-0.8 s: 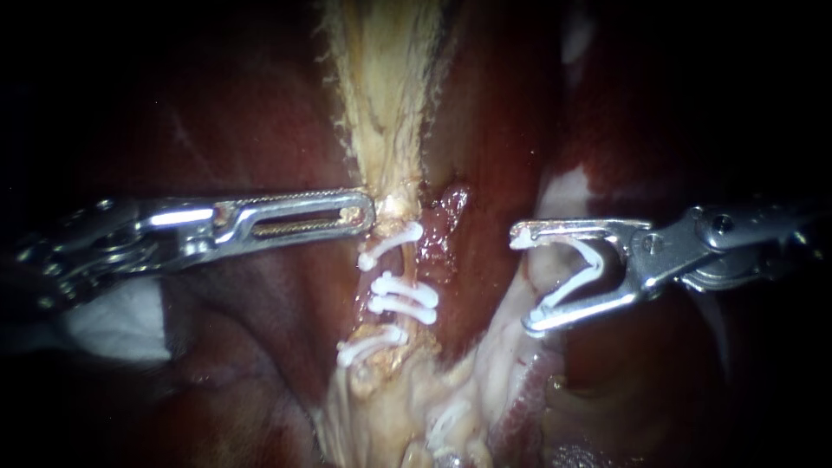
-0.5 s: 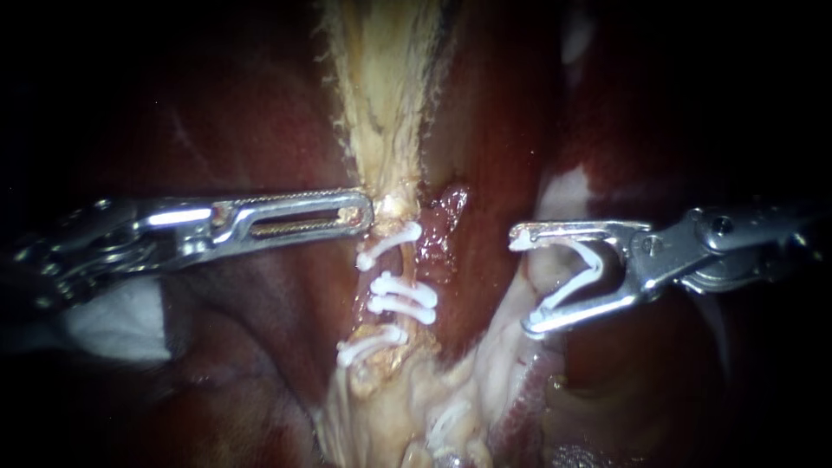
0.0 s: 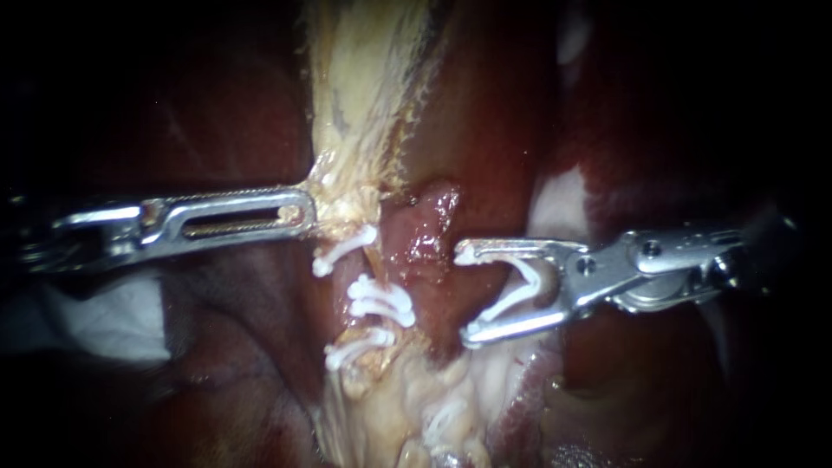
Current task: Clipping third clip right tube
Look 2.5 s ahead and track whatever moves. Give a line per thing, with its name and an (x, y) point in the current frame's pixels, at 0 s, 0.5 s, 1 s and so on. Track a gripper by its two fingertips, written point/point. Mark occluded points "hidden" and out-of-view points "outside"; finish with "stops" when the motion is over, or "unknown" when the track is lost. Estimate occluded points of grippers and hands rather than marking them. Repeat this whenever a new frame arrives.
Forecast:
white surgical clip: (504, 285) (429, 278) (386, 283) (364, 298) (345, 313) (346, 279)
yellowish gallbladder with clipped tubes: (367, 134) (352, 137) (347, 138) stops
left gripper: (315, 212)/(309, 199) (290, 221)/(285, 208) (277, 222)/(272, 209) (273, 221)/(268, 208) (265, 202)/(260, 190) (268, 204)/(263, 192)
right gripper: (456, 250)/(463, 338) (385, 247)/(387, 326) (348, 252)/(347, 330) (329, 266)/(325, 344) (302, 286)/(306, 360) (296, 259)/(304, 319)

